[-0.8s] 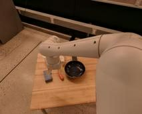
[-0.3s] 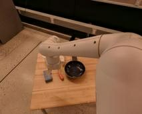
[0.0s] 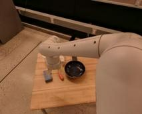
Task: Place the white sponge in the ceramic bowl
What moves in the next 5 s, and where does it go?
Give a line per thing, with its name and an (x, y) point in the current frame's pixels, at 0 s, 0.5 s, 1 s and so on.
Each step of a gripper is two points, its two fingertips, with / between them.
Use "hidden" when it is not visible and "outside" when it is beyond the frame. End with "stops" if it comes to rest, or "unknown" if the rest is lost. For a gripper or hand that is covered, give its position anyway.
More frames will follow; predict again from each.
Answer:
robot's right gripper: (49, 75)/(63, 74) (49, 75)/(63, 74) (49, 73)/(62, 71) (46, 73)/(60, 70) (47, 72)/(60, 70) (44, 71)/(56, 65) (40, 70)/(52, 65) (39, 67)/(51, 64) (43, 74)/(53, 68) (43, 76)/(53, 69) (41, 75)/(52, 71)

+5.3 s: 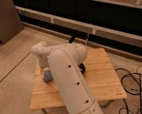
blue-gray sponge: (48, 76) (48, 76) hidden hidden hidden (44, 58) (48, 56) (57, 57) (64, 63) (70, 65) (71, 66)
robot's right gripper: (42, 76)/(53, 71) (42, 77)/(52, 72) (44, 79)/(53, 73) (46, 75)/(48, 74) (44, 64)/(44, 64) (44, 53)/(45, 53) (46, 52)/(46, 52) (58, 54)/(59, 54) (66, 61)/(66, 61) (71, 64)/(72, 64) (74, 64)/(75, 64)

